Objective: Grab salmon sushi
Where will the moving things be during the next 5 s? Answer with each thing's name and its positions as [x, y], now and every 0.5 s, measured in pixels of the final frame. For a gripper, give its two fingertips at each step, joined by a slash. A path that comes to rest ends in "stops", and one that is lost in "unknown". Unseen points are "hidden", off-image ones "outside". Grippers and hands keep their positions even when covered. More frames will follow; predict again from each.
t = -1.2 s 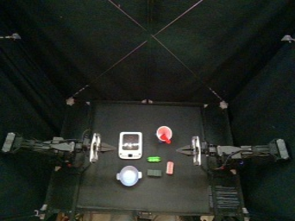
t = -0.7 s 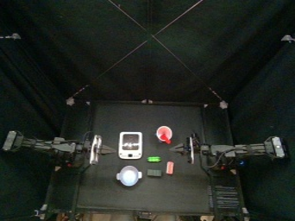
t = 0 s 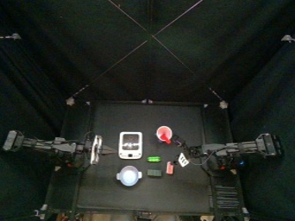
robot's right gripper: [171, 163]/[171, 163] [178, 161]/[178, 161] [176, 167]/[176, 167] [172, 171]/[173, 171] [169, 170]/[174, 168] [167, 169]/[174, 166] [166, 169]/[174, 165] [166, 169]/[174, 166] [167, 169]/[173, 167] stops

